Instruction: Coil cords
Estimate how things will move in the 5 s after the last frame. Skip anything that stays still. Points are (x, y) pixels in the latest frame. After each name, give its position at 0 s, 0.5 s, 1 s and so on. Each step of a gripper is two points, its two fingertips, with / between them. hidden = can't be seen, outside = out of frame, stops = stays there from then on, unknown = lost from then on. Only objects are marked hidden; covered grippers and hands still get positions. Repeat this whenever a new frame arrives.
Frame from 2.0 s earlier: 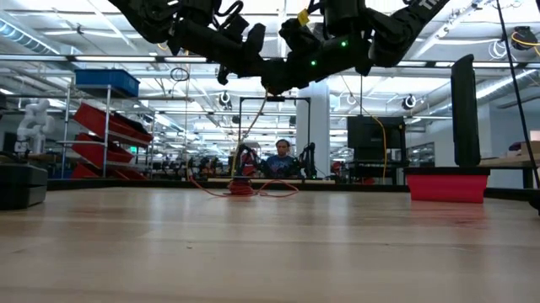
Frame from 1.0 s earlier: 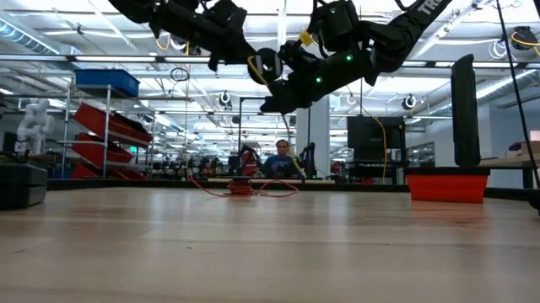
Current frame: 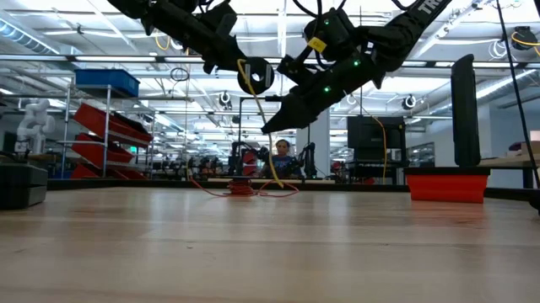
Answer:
spool with yellow cord: (256, 76) (256, 76) (260, 70) (246, 89) (236, 120) (252, 122) (265, 122) (271, 115) (278, 109) (278, 106) (278, 103)
robot's left gripper: (254, 71)/(254, 71) (255, 71)/(255, 71) (259, 65)/(259, 65) (246, 85)/(246, 85) (238, 112)/(238, 112) (262, 112)/(262, 112) (263, 115)/(263, 115) (265, 112)/(265, 112) (276, 100)/(276, 100) (277, 97)/(277, 97) (279, 94)/(279, 94)
robot's right gripper: (263, 130)/(265, 129) (273, 137)/(273, 137) (279, 138)/(279, 138) (284, 142)/(284, 142) (279, 111)/(279, 111) (267, 88)/(267, 88) (275, 106)/(275, 106) (287, 127)/(291, 128) (265, 149)/(270, 149) (263, 151)/(268, 151) (259, 143)/(264, 143)

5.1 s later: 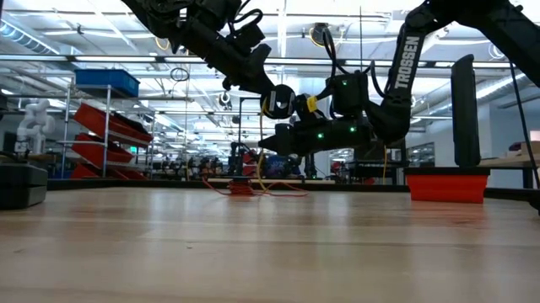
spool with yellow cord: (278, 102) (281, 98) (281, 96) (264, 82) (262, 83) (262, 84) (262, 83) (262, 85) (255, 93) (238, 109) (233, 116)
robot's left gripper: (279, 94)/(279, 94) (283, 88)/(283, 88) (282, 84)/(282, 84) (263, 74)/(263, 74) (261, 77)/(261, 77) (261, 77)/(261, 77) (261, 77)/(261, 77) (261, 77)/(261, 77) (255, 84)/(255, 84) (241, 100)/(241, 100) (232, 111)/(232, 111)
robot's right gripper: (259, 143)/(264, 142) (262, 137)/(262, 137) (265, 152)/(265, 152) (272, 164)/(272, 164) (260, 158)/(263, 158) (262, 154)/(265, 156) (244, 143)/(247, 145) (249, 157)/(249, 157) (257, 166)/(257, 166) (257, 163)/(257, 163) (253, 125)/(253, 125)

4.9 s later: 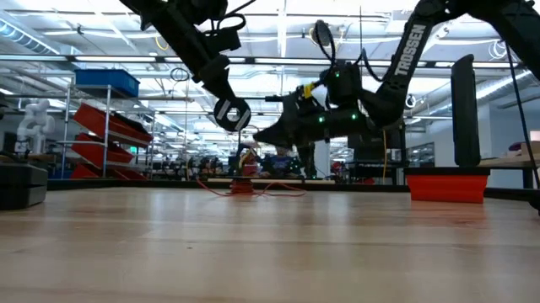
spool with yellow cord: (232, 114) (237, 123) (257, 116) (272, 108) (278, 100) (277, 101) (264, 116) (259, 125) (255, 133) (237, 144) (195, 159)
robot's left gripper: (235, 106)/(235, 106) (240, 113)/(240, 113) (263, 111)/(263, 111) (273, 99)/(273, 99) (277, 92)/(277, 92) (276, 95)/(276, 95) (263, 113)/(263, 113) (257, 122)/(257, 122) (255, 126)/(255, 126) (240, 134)/(240, 134) (199, 146)/(199, 146)
robot's right gripper: (254, 135)/(254, 135) (248, 107)/(248, 107) (247, 101)/(247, 101) (257, 103)/(257, 103) (267, 109)/(267, 109) (278, 125)/(278, 125) (288, 137)/(290, 135) (282, 136)/(283, 135) (271, 128)/(271, 128) stops

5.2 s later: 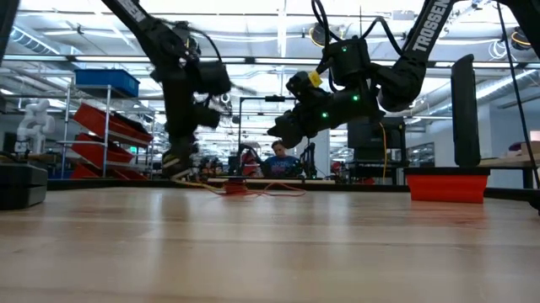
spool with yellow cord: (177, 164) (168, 170) (159, 176) (150, 183) stops
robot's left gripper: (181, 156)/(181, 157) (167, 173)/(166, 176) (175, 169)/(173, 181) (198, 152)/(198, 161) (232, 156)/(227, 166) (231, 164)/(226, 176) (236, 171)/(230, 183) (240, 172)/(238, 182) (240, 175)/(240, 175) (241, 171)/(240, 174) (240, 165)/(239, 175)
robot's right gripper: (269, 132)/(269, 132) (271, 138)/(271, 138) (269, 142)/(269, 142) (266, 151)/(266, 151) (267, 164)/(267, 164) (268, 165)/(268, 165) (266, 161)/(266, 161) (266, 162)/(266, 162) (266, 163)/(266, 163) (266, 162)/(267, 162) (268, 169)/(270, 167)

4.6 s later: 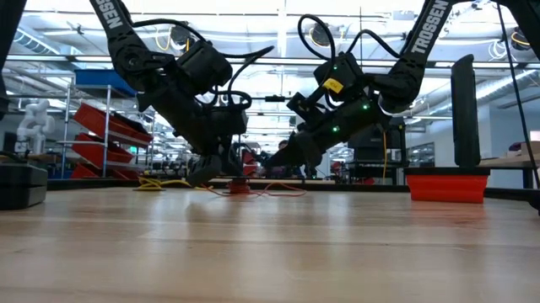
spool with red cord: (239, 186) (239, 186) (239, 186) (239, 186) (239, 186) (252, 186) (266, 186) (271, 186) (268, 183) (262, 180) (259, 169)
robot's left gripper: (240, 169)/(239, 174) (241, 162)/(240, 172) (230, 144)/(234, 147) (223, 156)/(229, 152) (219, 175)/(226, 171) (233, 183)/(240, 178) (255, 182)/(261, 176) (258, 179)/(264, 173) (265, 172)/(271, 166) (268, 171)/(271, 168) (272, 166)/(272, 166)
robot's right gripper: (267, 163)/(267, 162) (266, 169)/(268, 168) (262, 148)/(264, 152) (268, 143)/(272, 148) (271, 158)/(274, 163) (270, 165)/(273, 170) (274, 172)/(278, 176) (286, 174)/(290, 178) (280, 175)/(282, 178) (276, 174)/(277, 175) (278, 174)/(279, 175)

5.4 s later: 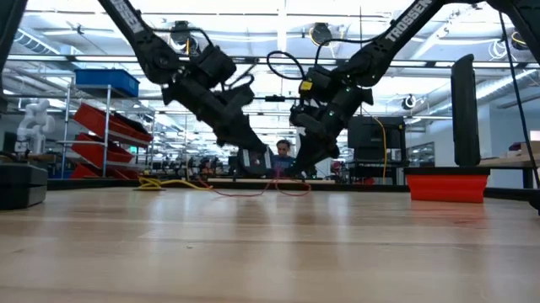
spool with red cord: (256, 160) (249, 153) (242, 146) (240, 140) (245, 137) (250, 132) (250, 130) (268, 138) (354, 179) (386, 179) (386, 179)
robot's left gripper: (264, 149)/(264, 149) (252, 137)/(252, 137) (244, 141)/(244, 141) (245, 140)/(245, 140) (252, 134)/(252, 134) (259, 126)/(259, 126) (259, 126)/(259, 126) (259, 117)/(258, 118) (257, 105)/(253, 112) (252, 111)/(248, 117) (253, 115)/(249, 118)
robot's right gripper: (293, 171)/(294, 172) (284, 147)/(285, 147) (278, 129)/(278, 130) (275, 130)/(275, 131) (262, 117)/(262, 117) (262, 118)/(262, 119) (266, 122)/(266, 122) (272, 122)/(272, 122) (282, 130)/(282, 130) (327, 155)/(326, 155) (345, 147)/(342, 146)

